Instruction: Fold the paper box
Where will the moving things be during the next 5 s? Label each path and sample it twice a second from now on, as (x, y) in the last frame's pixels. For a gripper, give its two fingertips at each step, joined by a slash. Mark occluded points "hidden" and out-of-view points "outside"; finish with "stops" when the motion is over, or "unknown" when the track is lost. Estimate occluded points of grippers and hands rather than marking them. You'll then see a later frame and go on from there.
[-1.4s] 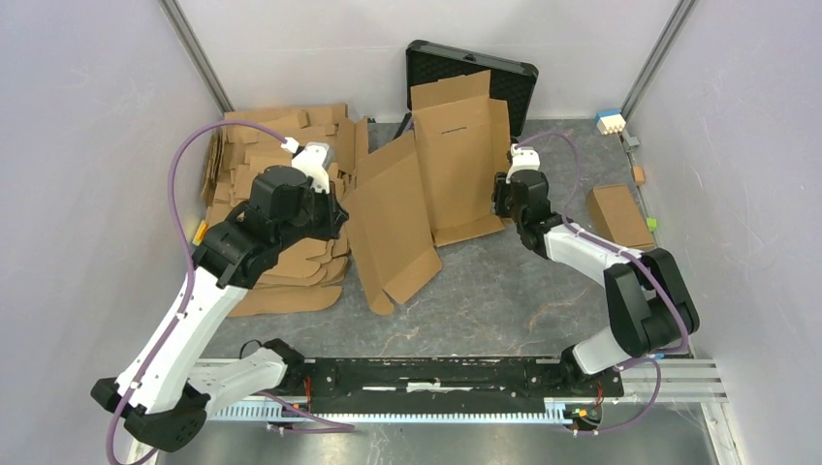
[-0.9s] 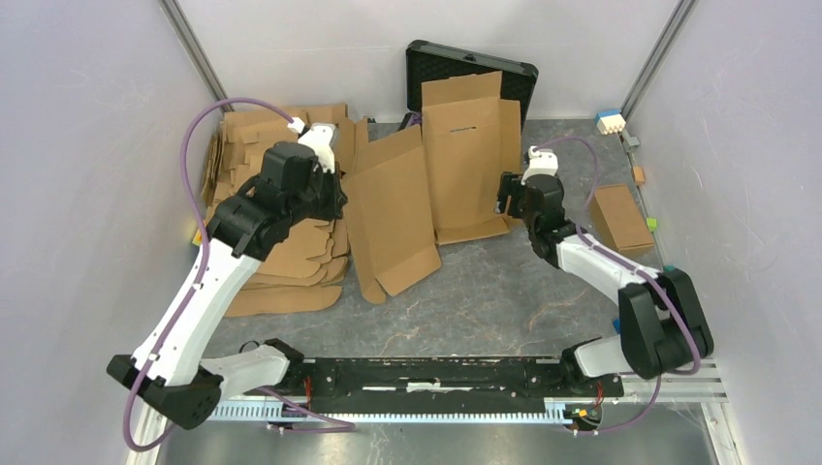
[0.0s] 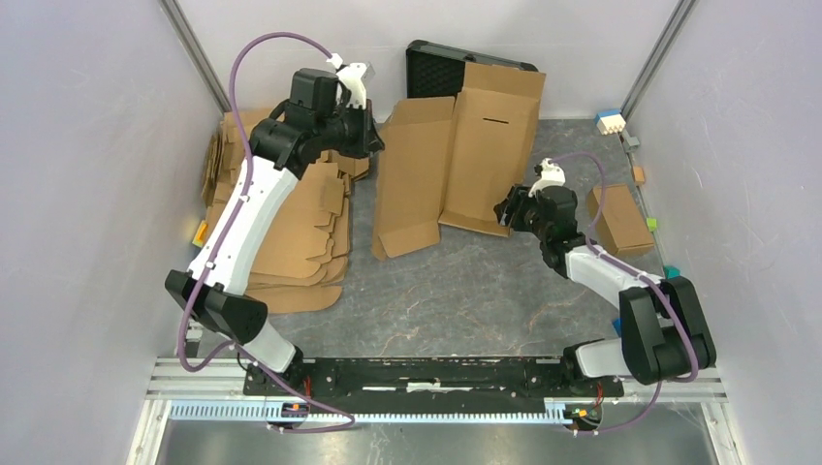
brown cardboard box blank: (455, 163) (454, 178) (454, 193) (452, 205) (444, 202) (446, 204) (446, 203) (436, 197) stops
robot's left gripper: (385, 146)/(385, 146) (382, 164)/(405, 168) (375, 185)/(401, 190) (365, 215)/(392, 217) (375, 212)/(400, 212) (397, 166)/(421, 170) (383, 151)/(415, 159) (335, 186)/(371, 188) (362, 281)/(387, 265) (397, 274)/(414, 255) (420, 281)/(432, 270)
robot's right gripper: (496, 207)/(514, 208) (516, 213)/(523, 215) (514, 213)/(526, 215) (523, 207)/(552, 212) (507, 235)/(530, 237) (455, 286)/(483, 282) (468, 262)/(501, 267) (491, 256)/(529, 251) (498, 254)/(536, 250) (506, 253)/(545, 251) (506, 253)/(545, 253)

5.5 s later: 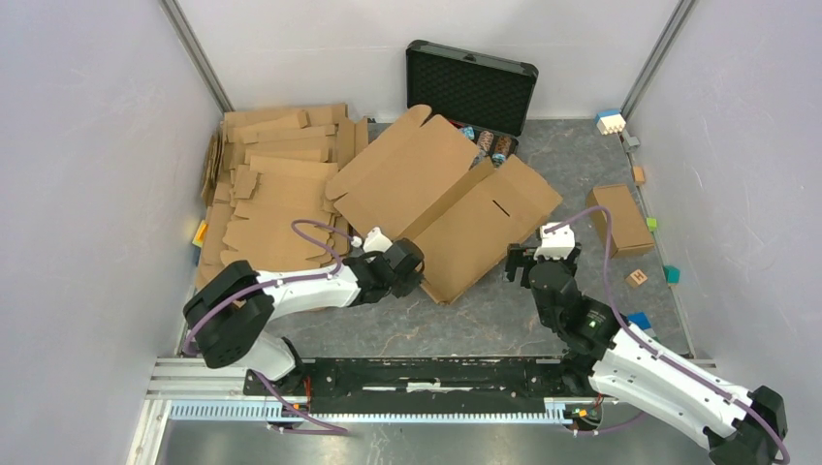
brown cardboard box blank: (442, 202) (441, 234) (440, 253) (441, 257) (441, 257) (441, 257) (440, 254) (439, 252) stops
robot's left gripper: (421, 278)/(421, 277) (382, 288)/(382, 288) (350, 283)/(369, 284) (355, 283)/(371, 284) (357, 283)/(368, 284) (364, 279)/(369, 280) (366, 267)/(377, 268) (363, 260)/(380, 261) (373, 256)/(373, 256) (373, 255)/(373, 255) (365, 256)/(374, 257)
robot's right gripper: (510, 252)/(549, 251) (508, 255)/(546, 249) (498, 262)/(526, 255) (532, 260)/(532, 260) (518, 260)/(518, 260) (489, 262)/(489, 262) (477, 267)/(478, 267) stops

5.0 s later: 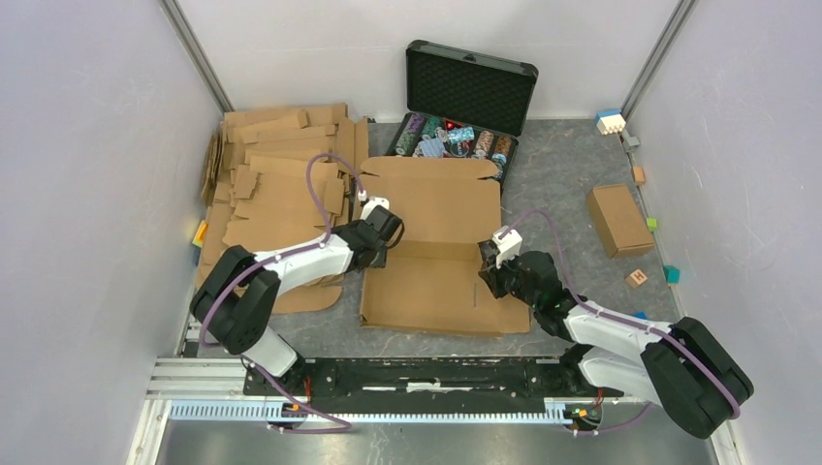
robot's left gripper: (361, 255)/(375, 257) (360, 244)/(384, 246) (427, 239)/(448, 245) (448, 245)/(464, 251) (454, 247)/(468, 253) (457, 255)/(467, 260) (449, 251)/(461, 256) (449, 248)/(461, 253) (452, 251)/(463, 256) stops
robot's right gripper: (480, 271)/(480, 271) (477, 273)/(480, 271) (480, 269)/(480, 269) (474, 274)/(477, 271) (465, 278)/(470, 273) (459, 285)/(464, 280) (485, 260)/(486, 259) (486, 261)/(486, 261) (466, 264)/(466, 264) (464, 267)/(464, 267) (477, 273)/(478, 272)

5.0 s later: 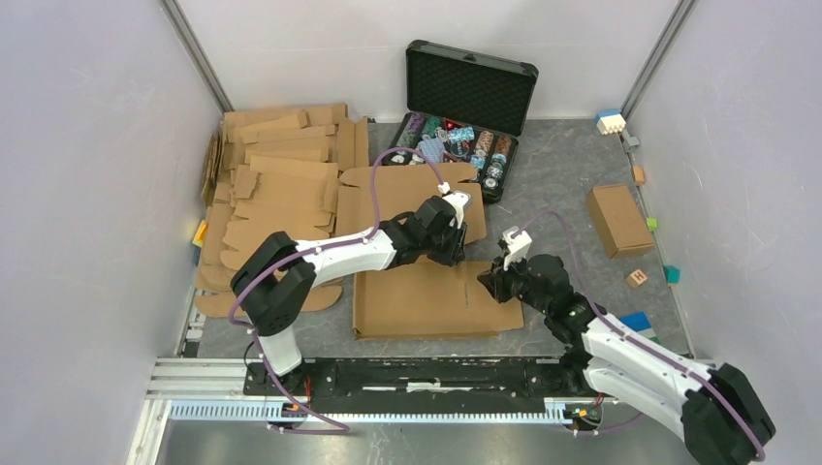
robot's right gripper: (478, 276)/(480, 275) (495, 302)/(495, 302) (495, 342)/(495, 342) (490, 347)/(490, 347) (480, 328)/(480, 328) (469, 320)/(469, 320) (467, 314)/(469, 313) (466, 321)/(471, 317) (464, 324)/(471, 319) (467, 316)/(467, 316) (471, 305)/(471, 305)

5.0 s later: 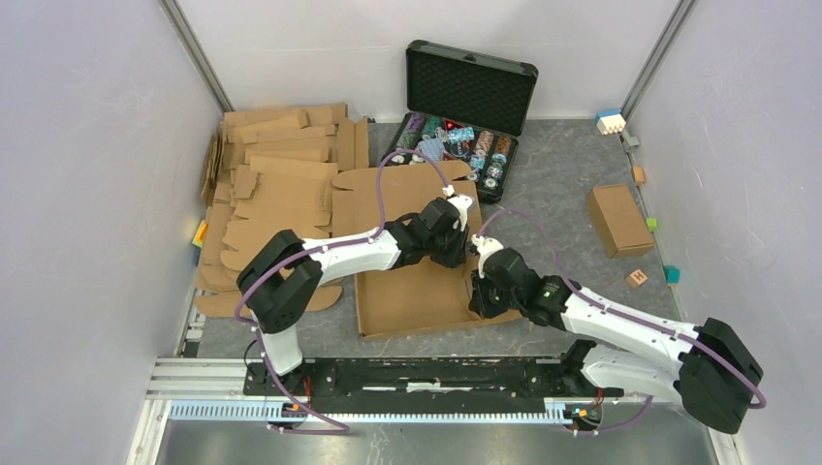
robot's left gripper: (460, 257)/(464, 259) (462, 256)/(465, 258) (461, 257)/(465, 258) (461, 257)/(465, 258) (461, 257)/(464, 258) (460, 257)/(463, 259) (460, 257)/(464, 258) (449, 261)/(462, 267) (399, 239)/(422, 244) (347, 286)/(364, 285) (354, 291)/(355, 291)
robot's right gripper: (471, 305)/(471, 305) (473, 302)/(474, 301) (465, 300)/(482, 292) (501, 273)/(531, 269) (509, 293)/(516, 293) (499, 287)/(499, 287) (491, 280)/(491, 280) (494, 276)/(494, 276) (496, 277)/(496, 277) (495, 277)/(495, 277) (487, 280)/(487, 280)

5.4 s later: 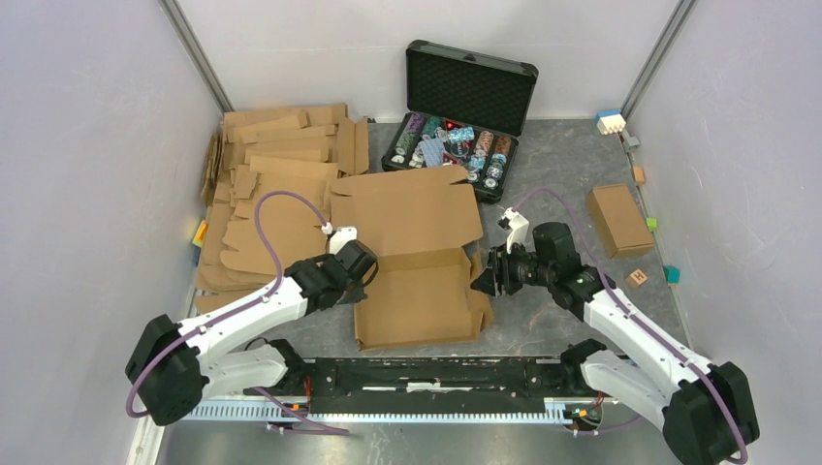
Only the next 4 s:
robot's left gripper: (355, 290)/(355, 290) (355, 291)/(355, 291) (355, 291)/(355, 291) (356, 291)/(356, 291) (356, 292)/(356, 292) (354, 292)/(358, 291) (353, 292)/(361, 291) (353, 293)/(364, 291) (338, 292)/(372, 289)
robot's right gripper: (471, 284)/(482, 278) (465, 289)/(475, 283) (465, 295)/(473, 291) (462, 299)/(479, 290) (459, 302)/(480, 291) (461, 298)/(485, 285) (452, 302)/(475, 288) (448, 307)/(469, 295) (450, 307)/(472, 296)

